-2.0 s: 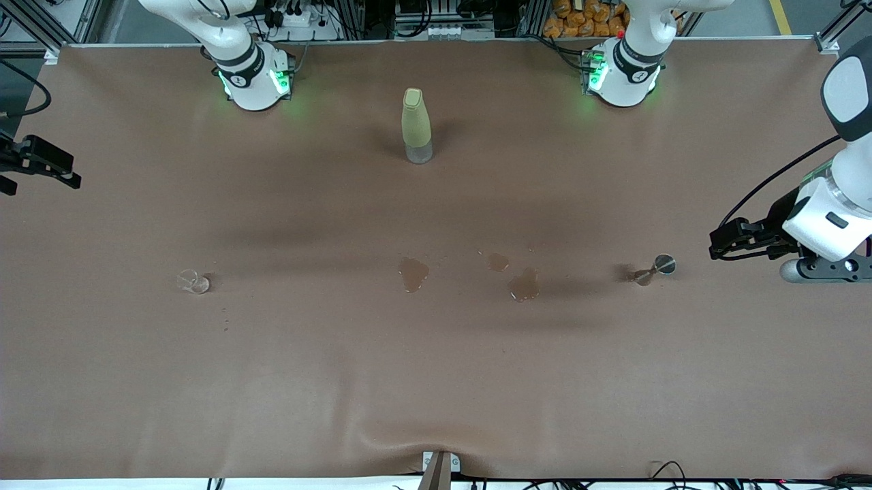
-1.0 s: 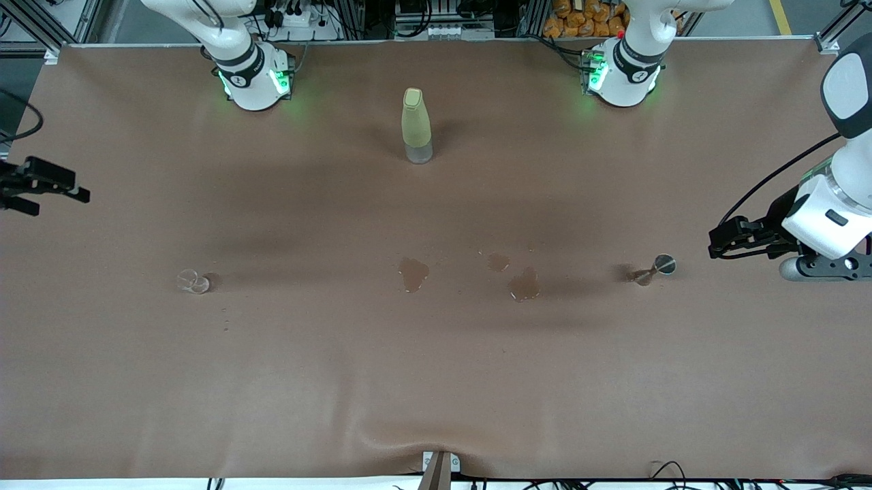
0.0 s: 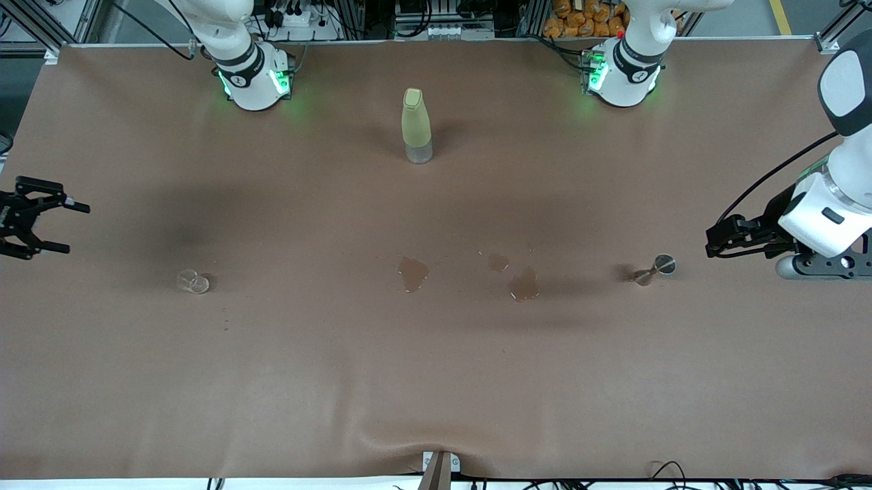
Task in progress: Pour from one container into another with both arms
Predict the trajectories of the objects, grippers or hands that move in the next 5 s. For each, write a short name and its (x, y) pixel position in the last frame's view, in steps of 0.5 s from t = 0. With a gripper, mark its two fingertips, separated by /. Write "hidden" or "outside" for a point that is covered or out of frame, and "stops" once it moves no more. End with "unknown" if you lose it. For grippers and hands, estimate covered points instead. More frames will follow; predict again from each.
small clear glass: (193, 282) (193, 282) (193, 282) (193, 282) (193, 282) (193, 282) (193, 282) (194, 282) (198, 283) (214, 290) (227, 294)
robot's left gripper: (711, 253)/(764, 253) (711, 252)/(766, 255) (708, 242)/(762, 264) (717, 243)/(749, 281) (709, 265)/(724, 309) (691, 265)/(695, 306) (676, 257)/(677, 295) (668, 253)/(666, 290) (656, 254)/(654, 286) (652, 257)/(650, 283) (650, 260)/(648, 280)
robot's right gripper: (71, 248)/(90, 211) (117, 262)/(125, 224) (146, 284)/(154, 248) (155, 291)/(163, 255) (170, 291)/(175, 256) (183, 295)/(189, 260) (187, 295)/(193, 265) (190, 294)/(196, 266) (194, 290)/(198, 271) (218, 299)/(219, 280) (233, 307)/(232, 285)

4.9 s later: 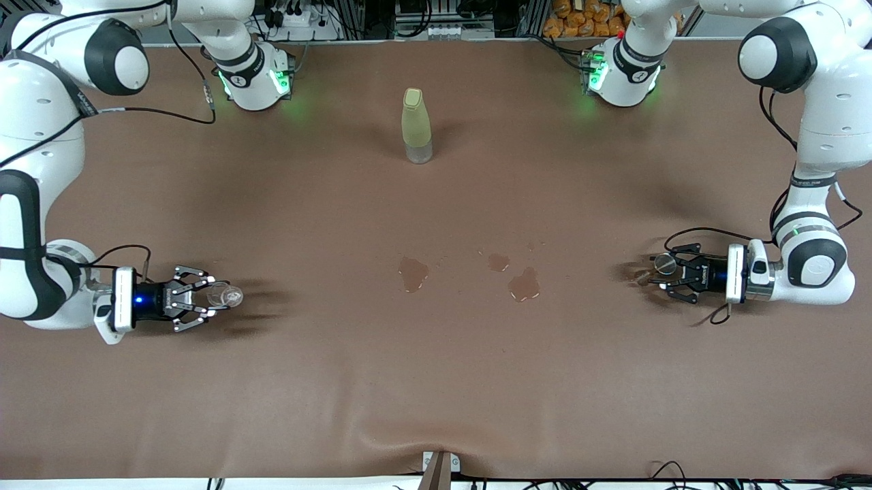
small clear glass: (226, 295) (232, 286) (238, 277) (255, 250) (280, 221) (305, 212) (349, 205) (363, 205) (361, 208) stops
metal jigger: (655, 270) (638, 278) (621, 287) (560, 291) (484, 286) (432, 273) (395, 256) (378, 249) (371, 247) (364, 245) (362, 245)
robot's left gripper: (650, 259)/(649, 281) (648, 266)/(647, 275) (630, 277)/(630, 286) (554, 290)/(553, 300) (475, 286)/(474, 296) (421, 275)/(421, 284) (386, 258)/(386, 267) (362, 247)/(362, 256) stops
robot's right gripper: (229, 306)/(229, 285) (239, 311)/(238, 288) (235, 299)/(237, 275) (258, 265)/(260, 241) (287, 233)/(289, 208) (311, 222)/(312, 197) (361, 217)/(363, 193) (369, 216)/(371, 193) (364, 222)/(366, 201) stops

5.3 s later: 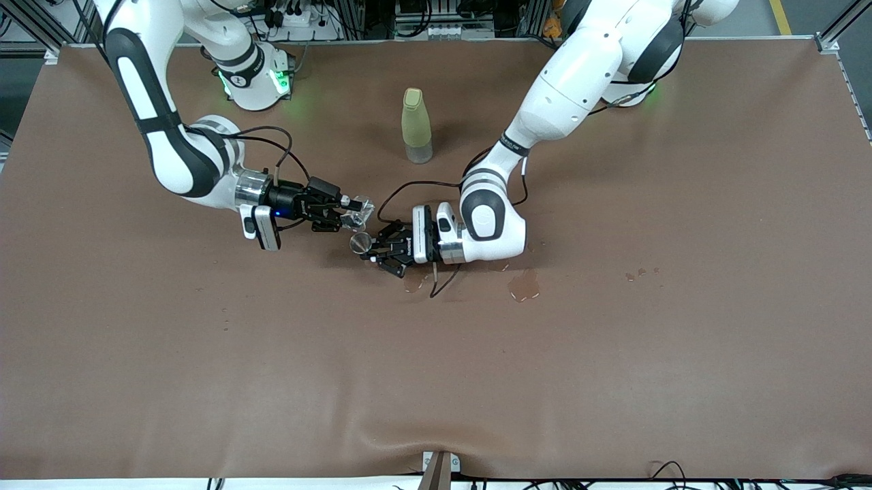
small clear glass: (358, 212) (358, 213) (358, 214) (357, 214) (356, 216) (352, 216) (345, 216) (322, 226) (262, 247) (218, 262) (196, 265)
metal jigger: (362, 245) (362, 245) (362, 245) (362, 245) (362, 245) (362, 245) (362, 246) (376, 256) (414, 282) (503, 282) (595, 274)
robot's left gripper: (360, 248)/(359, 256) (360, 248)/(360, 256) (360, 248)/(360, 256) (360, 248)/(359, 256) (360, 248)/(359, 256) (360, 249)/(360, 257) (361, 249)/(361, 257) (361, 255)/(361, 264) (407, 286)/(408, 295) (493, 282)/(493, 291) (595, 271)/(595, 280)
robot's right gripper: (364, 222)/(364, 208) (364, 221)/(364, 209) (365, 221)/(364, 211) (363, 222)/(362, 214) (364, 221)/(362, 217) (364, 219)/(361, 218) (355, 219)/(349, 219) (342, 229)/(337, 223) (270, 258)/(268, 243) (213, 273)/(214, 253) (200, 276)/(204, 256)

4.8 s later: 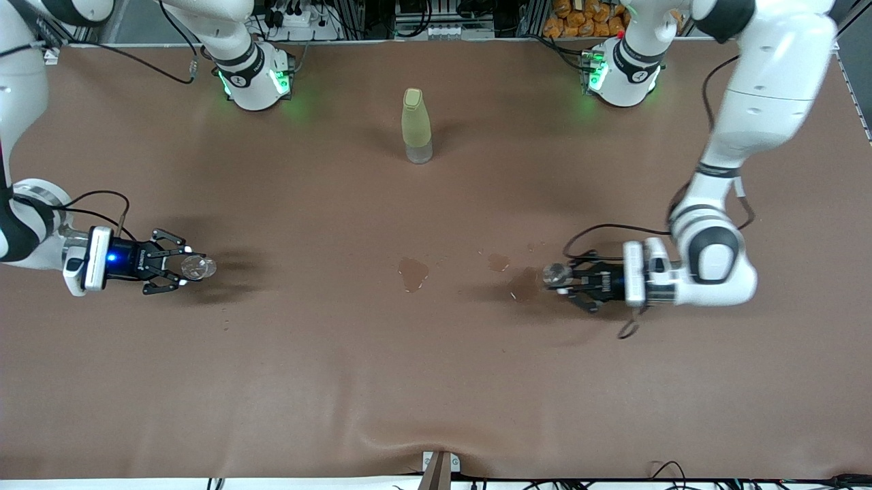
small clear glass: (198, 268) (195, 262) (202, 257) stops
metal jigger: (553, 279) (634, 269) (642, 269) (648, 267) stops
robot's left gripper: (549, 277)/(549, 286) (628, 267)/(628, 276) (639, 266)/(640, 274) (637, 266)/(638, 275) (639, 262)/(642, 285) (683, 262)/(688, 298) (744, 261)/(753, 303) (738, 261)/(760, 299) (712, 266)/(756, 285) (713, 280)/(762, 280) (727, 275)/(777, 272)
robot's right gripper: (201, 278)/(205, 257) (196, 271)/(201, 252) (204, 264)/(207, 246) (207, 264)/(210, 246) (195, 271)/(200, 241) (183, 268)/(182, 234) (140, 277)/(139, 242) (113, 287)/(126, 253) (102, 287)/(136, 262) (82, 246)/(130, 231) (28, 207)/(85, 204)

